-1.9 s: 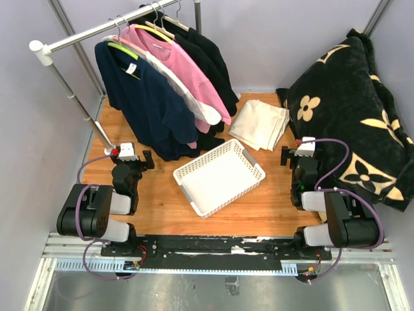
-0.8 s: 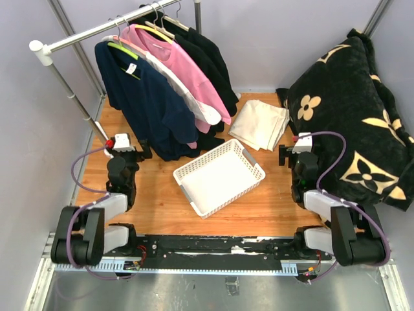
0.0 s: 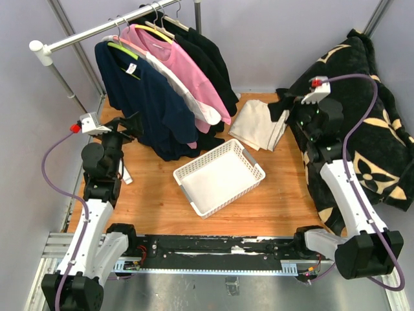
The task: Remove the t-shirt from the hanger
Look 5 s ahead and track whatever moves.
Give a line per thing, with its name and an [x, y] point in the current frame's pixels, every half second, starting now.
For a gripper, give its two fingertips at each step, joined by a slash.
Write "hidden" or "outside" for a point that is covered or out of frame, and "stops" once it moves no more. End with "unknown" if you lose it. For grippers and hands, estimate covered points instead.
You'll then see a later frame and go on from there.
robot's left gripper: [118, 119]/[138, 112] [127, 123]/[147, 120] [134, 129]/[152, 130] [138, 136]/[156, 138] [138, 136]/[156, 139] [138, 136]/[156, 139] [137, 136]/[156, 139] [136, 136]/[155, 138] [135, 135]/[154, 138] [135, 132]/[154, 134] [134, 127]/[153, 129]
robot's right gripper: [269, 104]/[291, 103] [244, 74]/[267, 65] [232, 48]/[246, 40] [218, 46]/[228, 40] [206, 49]/[214, 43] [203, 46]/[207, 43] [205, 44]/[207, 42] [206, 43]/[207, 42] [208, 41]/[209, 41] [211, 36]/[212, 35] [212, 43]/[222, 35]

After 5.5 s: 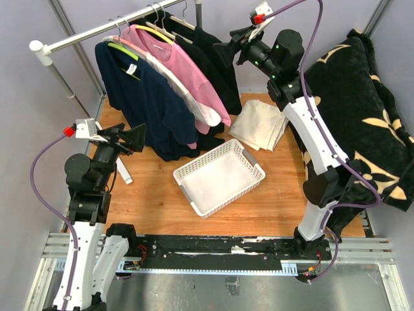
robot's left gripper: [124, 124]/[144, 123] [118, 119]/[139, 116] [115, 97]/[136, 93] [119, 114]/[140, 111] [120, 125]/[141, 123] [119, 135]/[139, 130] [105, 144]/[124, 132] [94, 146]/[112, 132] [90, 149]/[109, 134] stops
robot's right gripper: [214, 44]/[229, 32] [221, 57]/[238, 45] [231, 61]/[249, 49] [242, 65]/[260, 57] [246, 73]/[264, 69] [239, 88]/[254, 86] [242, 92]/[254, 94] [239, 89]/[249, 92] [236, 91]/[245, 94] [234, 90]/[242, 93] [233, 94]/[239, 96]

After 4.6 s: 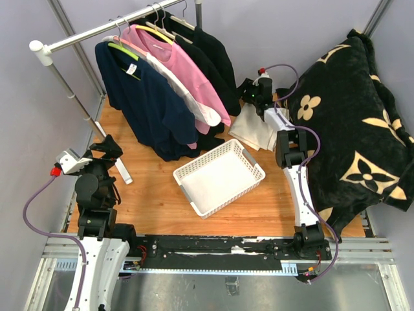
robot's left gripper: [89, 150]/[108, 134] [88, 150]/[106, 134] [86, 147]/[104, 130] [85, 146]/[102, 129] [85, 144]/[103, 127] [83, 138]/[101, 121] [79, 133]/[99, 115] [73, 119]/[94, 100] [76, 115]/[97, 98] [73, 110]/[96, 95] [74, 106]/[98, 94]
robot's right gripper: [233, 91]/[241, 94] [233, 94]/[239, 96] [236, 94]/[239, 95] [238, 94]/[240, 95] [240, 95]/[242, 95] [242, 95]/[244, 95] stops

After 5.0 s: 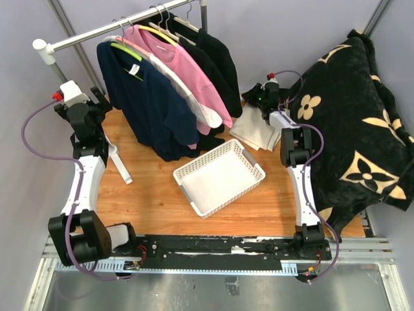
black printed t-shirt: [204, 69] [206, 69] [209, 69] [212, 69] [216, 68] stops
cream hanger with metal hook: [186, 27] [187, 27] [193, 28] [197, 28] [203, 28] [207, 28] stops
metal clothes rack with garments: [142, 79] [143, 79] [148, 79] [150, 78] [156, 78] [160, 78] stops
robot's left gripper: [74, 106]/[98, 94] [79, 102]/[103, 92] [85, 99]/[109, 92] [87, 99]/[111, 92] [94, 98]/[117, 90] [98, 97]/[121, 89] [101, 96]/[124, 89] [99, 103]/[120, 93] [89, 118]/[108, 101] [93, 125]/[112, 109] [106, 123]/[126, 113]
robot's right gripper: [245, 94]/[246, 95] [245, 95]/[247, 95] [249, 94]/[250, 95] [249, 94]/[251, 95] [252, 94]/[254, 95] [255, 94]/[257, 95] [257, 94]/[259, 95] [256, 93]/[259, 96] [254, 91]/[262, 95] [257, 86]/[267, 89] [265, 58]/[281, 61]

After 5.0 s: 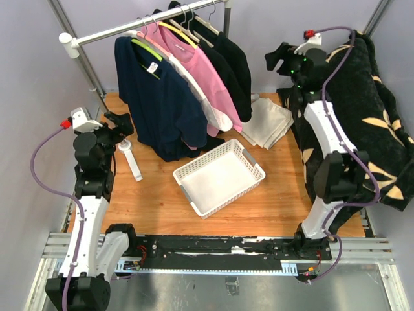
black printed t-shirt: [218, 68] [218, 68] [218, 68] [218, 68] [218, 67] [222, 66] [228, 65] [245, 78] [266, 82] [279, 94] [290, 109]
cream hanger with metal hook: [206, 28] [206, 28] [206, 28] [206, 28] [206, 27] [211, 24] [217, 19] [240, 35] [271, 34] [287, 43] [296, 58]
robot's left gripper: [107, 123]/[128, 113] [123, 120]/[143, 118] [131, 124]/[149, 123] [131, 124]/[150, 124] [131, 124]/[150, 124] [130, 119]/[148, 119] [127, 110]/[146, 111] [132, 102]/[150, 104] [149, 86]/[167, 92] [192, 74]/[213, 83] [214, 51]/[238, 62]
robot's right gripper: [266, 55]/[283, 57] [244, 50]/[259, 45] [226, 48]/[240, 40] [223, 53]/[232, 48] [227, 51]/[228, 50] [229, 46]/[230, 46] [237, 39]/[238, 38] [261, 60]/[261, 60] [289, 66]/[290, 65] [319, 65]/[320, 64] [317, 95]/[318, 95]

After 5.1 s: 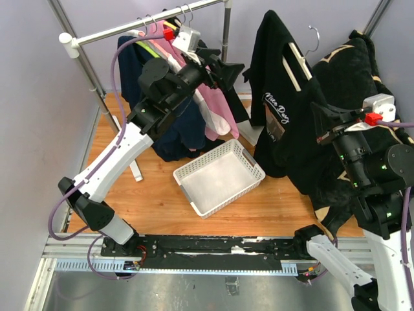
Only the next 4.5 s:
black printed t-shirt: [292, 113] [281, 122] [279, 125] stops
cream hanger with metal hook: [298, 62] [281, 80] [277, 85] [278, 88] [281, 88] [283, 89] [282, 89] stops
robot's left gripper: [221, 52]/[244, 64] [244, 66]/[267, 83] [247, 65]/[264, 75] [267, 79]/[268, 79] [278, 101]/[278, 101] [266, 97]/[276, 123] [261, 63]/[278, 92] [276, 63]/[290, 87] [287, 75]/[292, 84] [291, 80]/[291, 80]
robot's right gripper: [313, 101]/[314, 100] [297, 116]/[297, 115] [297, 119]/[297, 119] [296, 119]/[297, 119] [298, 119]/[298, 119] [299, 118]/[300, 118] [297, 119]/[298, 119] [296, 121]/[297, 121] stops

